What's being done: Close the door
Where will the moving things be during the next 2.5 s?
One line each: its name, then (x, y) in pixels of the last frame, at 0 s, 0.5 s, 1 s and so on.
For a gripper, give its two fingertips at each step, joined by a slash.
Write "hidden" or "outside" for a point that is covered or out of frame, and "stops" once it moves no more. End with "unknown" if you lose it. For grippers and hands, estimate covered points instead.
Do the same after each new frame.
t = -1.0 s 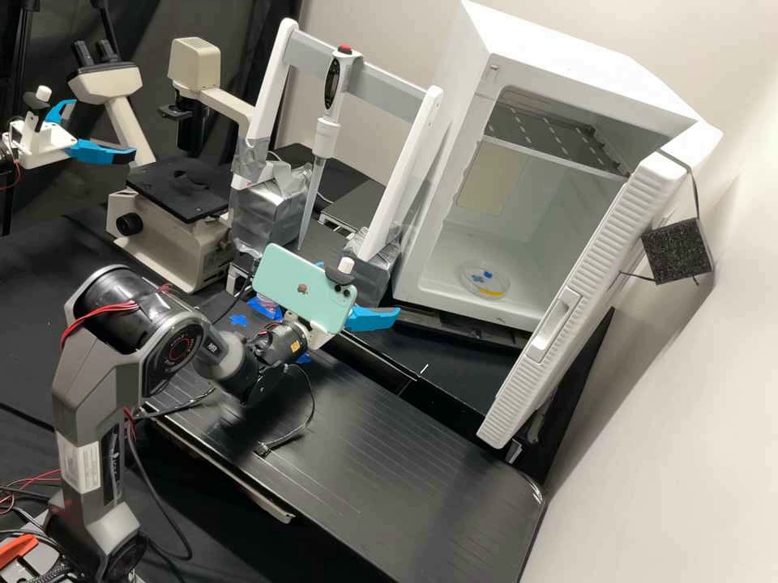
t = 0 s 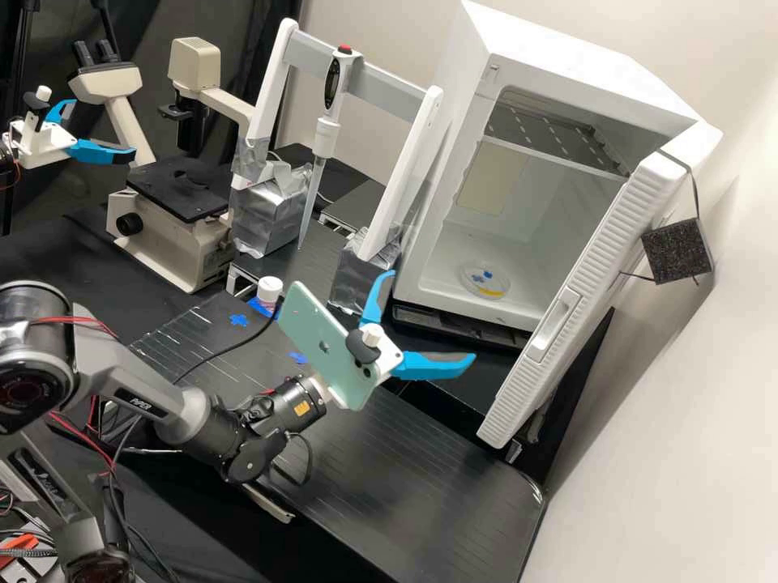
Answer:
white incubator door: (601, 282) (601, 282) (601, 282) (592, 273) (570, 249) (557, 234)
robot's right gripper: (467, 363)/(378, 271) (539, 417)/(460, 303) (556, 411)/(477, 304) (543, 397)/(463, 290) (499, 335)/(405, 249) (458, 273)/(351, 210)

